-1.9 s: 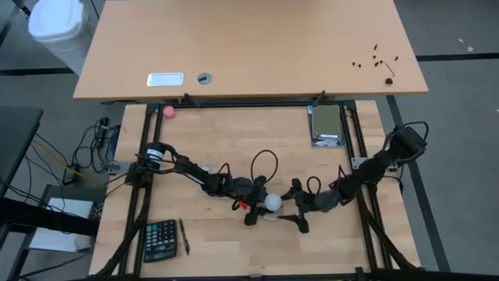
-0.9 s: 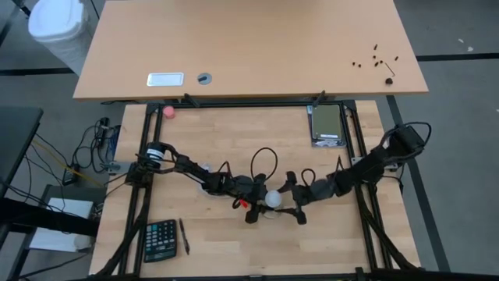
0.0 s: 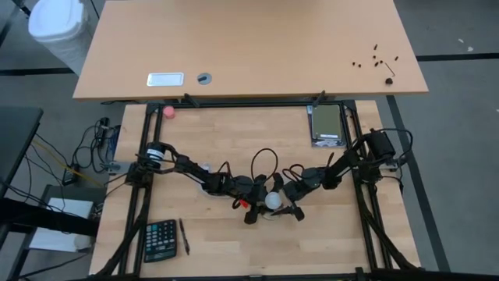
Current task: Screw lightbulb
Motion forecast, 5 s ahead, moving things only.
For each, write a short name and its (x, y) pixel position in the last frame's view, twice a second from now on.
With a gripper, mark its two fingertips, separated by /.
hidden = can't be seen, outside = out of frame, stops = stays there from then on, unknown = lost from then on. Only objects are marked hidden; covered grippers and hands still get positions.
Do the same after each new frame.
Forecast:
robot's right gripper: (272, 215)/(263, 200) (270, 211)/(265, 203) (269, 212)/(266, 203) (265, 211)/(265, 201) (263, 203)/(267, 195) (263, 210)/(269, 196) (274, 211)/(278, 191) (281, 214)/(282, 195) (277, 221)/(276, 202) (281, 225)/(280, 206) (278, 215)/(280, 197)

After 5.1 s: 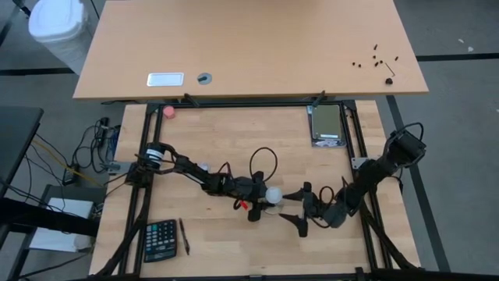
white light bulb: (274, 195) (274, 195) (265, 192) (260, 190) stops
round white lamp socket: (272, 205) (272, 204) (263, 200) (259, 198) stops
robot's left gripper: (275, 196)/(274, 206) (273, 195)/(271, 210) (255, 189)/(254, 204) (244, 183)/(245, 198) (241, 170)/(244, 184) (242, 171)/(245, 184) (244, 183)/(246, 197) (258, 184)/(261, 199) (262, 187)/(264, 198) stops
robot's right gripper: (279, 214)/(282, 197) (279, 213)/(283, 196) (280, 213)/(284, 196) (280, 212)/(284, 195) (278, 208)/(283, 191) (279, 208)/(283, 192) (281, 212)/(285, 195) (283, 215)/(287, 198) (280, 210)/(284, 195) (274, 201)/(279, 186) (264, 204)/(268, 188)

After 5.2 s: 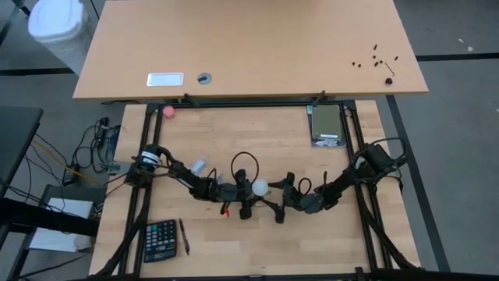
robot's right gripper: (261, 199)/(266, 184) (259, 193)/(264, 178) (270, 191)/(276, 178) (255, 198)/(260, 182) (254, 196)/(259, 181) (255, 194)/(258, 185) (257, 199)/(258, 190) (259, 204)/(256, 195) (259, 204)/(259, 187) (256, 196)/(263, 182) (271, 195)/(281, 183)

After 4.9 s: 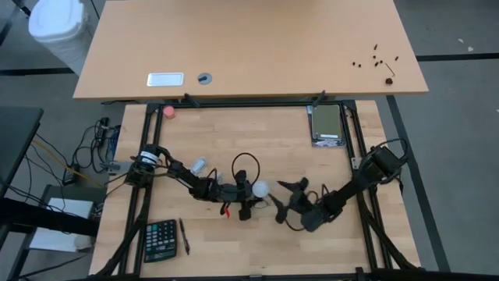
robot's right gripper: (268, 193)/(277, 181) (260, 198)/(267, 184) (255, 196)/(262, 182) (256, 194)/(261, 182) (258, 193)/(261, 186) (258, 202)/(256, 194) (261, 201)/(256, 192) (258, 202)/(261, 188) (253, 195)/(259, 183) (265, 194)/(274, 184) (258, 198)/(264, 188)

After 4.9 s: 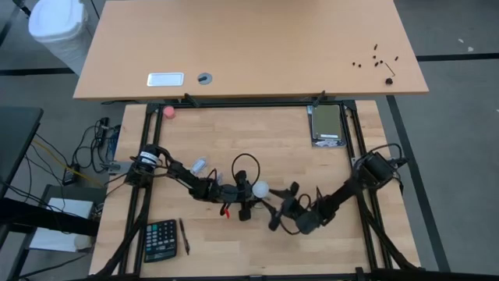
robot's right gripper: (261, 199)/(268, 189) (259, 194)/(265, 184) (263, 199)/(269, 189) (254, 201)/(259, 187) (253, 197)/(259, 183) (254, 194)/(258, 186) (254, 197)/(257, 189) (258, 205)/(254, 197) (257, 204)/(252, 194) (257, 200)/(260, 186) (258, 198)/(265, 186)

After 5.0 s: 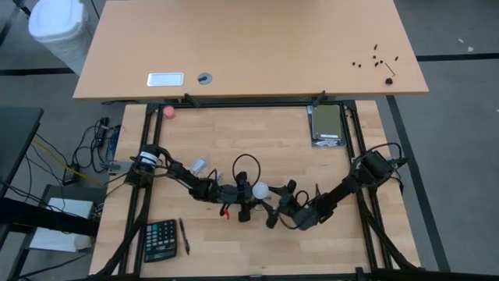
robot's right gripper: (258, 198)/(265, 186) (256, 194)/(263, 184) (257, 193)/(261, 186) (256, 196)/(258, 189) (259, 205)/(256, 198) (259, 205)/(254, 194) (257, 204)/(260, 190) (253, 201)/(258, 190) (255, 198)/(259, 191) (258, 211)/(256, 202) (258, 206)/(257, 193)

